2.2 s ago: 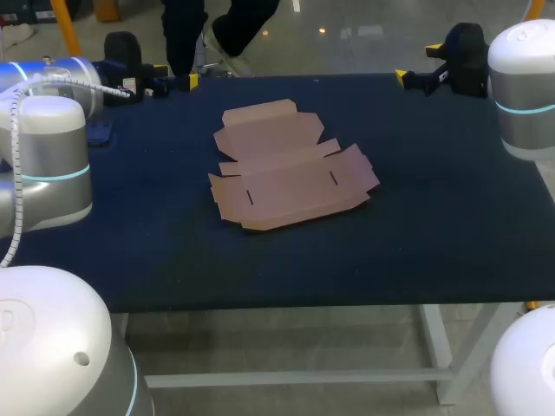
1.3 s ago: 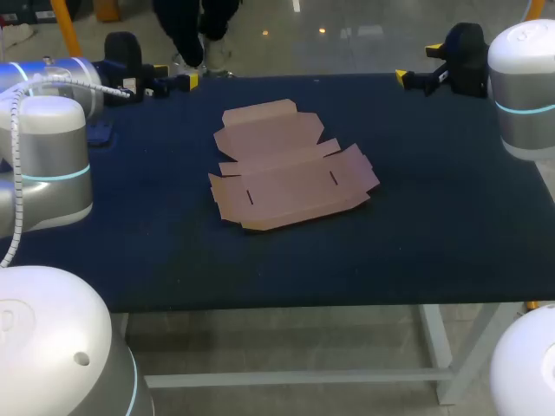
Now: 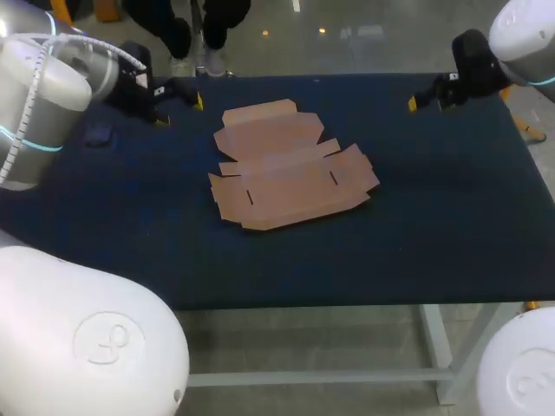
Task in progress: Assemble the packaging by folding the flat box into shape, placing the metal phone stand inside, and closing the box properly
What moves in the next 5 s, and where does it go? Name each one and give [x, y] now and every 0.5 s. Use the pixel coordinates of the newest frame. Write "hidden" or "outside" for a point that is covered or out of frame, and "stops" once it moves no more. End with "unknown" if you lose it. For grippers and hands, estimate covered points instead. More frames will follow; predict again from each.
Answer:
robot's left gripper: [179, 111] [180, 111] [182, 120] [178, 135] [179, 143] [179, 145] [180, 146] [179, 148] [178, 149] stops
robot's right gripper: [431, 105] [431, 104] [422, 110] [411, 127] [391, 145] [380, 158] [367, 162] [360, 165] [359, 165] [357, 178] [362, 189]

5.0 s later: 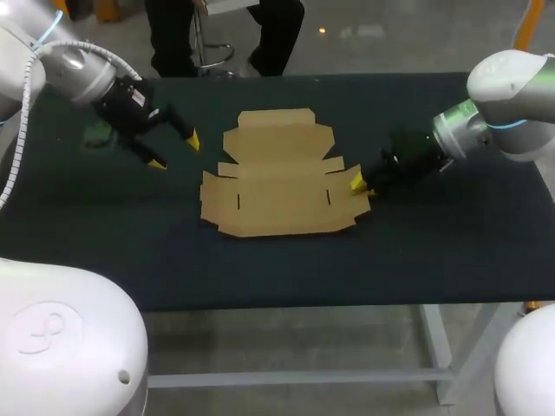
brown cardboard box: [283, 177] [283, 177] [283, 177] [282, 179] [280, 185] [277, 190] [274, 195] stops
robot's right gripper: [362, 189] [374, 178] [367, 179] [357, 183] [357, 191] [350, 200] [351, 204] [363, 191] [382, 162] [380, 141] [374, 150]

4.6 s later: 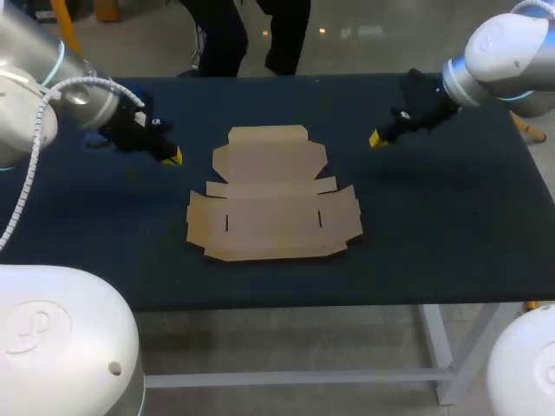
robot's left gripper: [174, 158] [176, 159] [180, 160] [186, 173] [189, 182] [193, 185] [199, 189] [202, 192] [203, 191] [204, 189] [210, 187]
robot's right gripper: [378, 142] [373, 149] [372, 152] [365, 166] [358, 174] [353, 177] [349, 180] [343, 183] [340, 183] [338, 182] [335, 180]

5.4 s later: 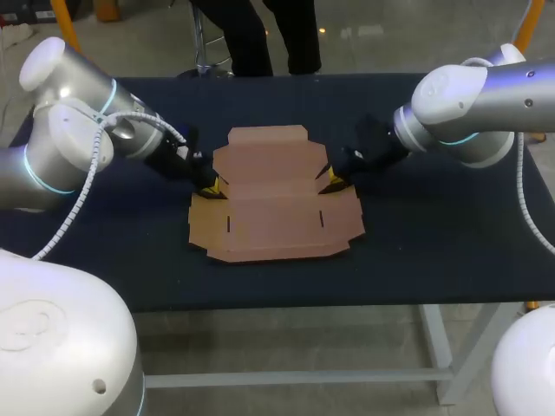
robot's left gripper: [214, 187] [216, 186] [222, 186] [226, 186] [229, 185] [232, 185] [235, 187] [237, 189] [235, 184] [220, 178] [206, 178]
robot's right gripper: [332, 179] [329, 180] [325, 179] [321, 179] [318, 180] [317, 181] [312, 183] [312, 186] [314, 180] [334, 176] [351, 176]

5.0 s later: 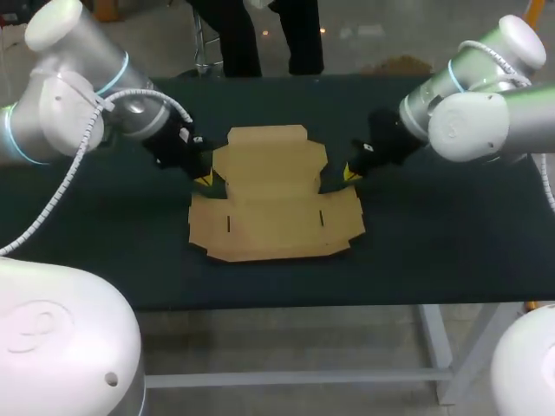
robot's left gripper: [206, 178] [199, 187] [191, 209] [187, 224] [187, 224] [187, 231] [188, 248] [187, 255] [190, 257] [192, 255] [195, 253]
robot's right gripper: [351, 176] [370, 181] [385, 196] [396, 213] [397, 213] [389, 223] [380, 241] [374, 255] [366, 258] [359, 252] [354, 249]

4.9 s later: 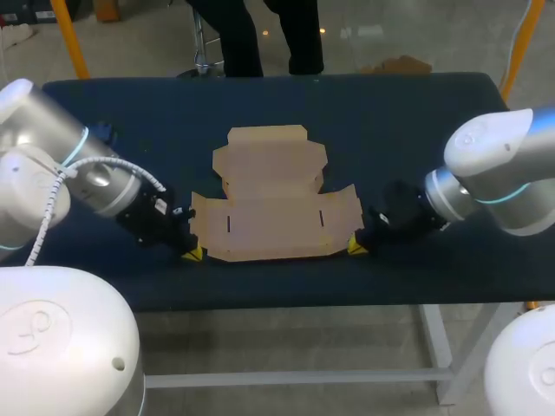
robot's left gripper: [195, 253] [196, 253] [198, 251] [205, 248] [210, 248] [218, 246] [223, 245] [227, 245] [234, 246] [235, 252] [238, 255]
robot's right gripper: [355, 249] [351, 247] [349, 246] [349, 247] [347, 245] [342, 242] [335, 240] [329, 240] [325, 244] [322, 249] [320, 252]

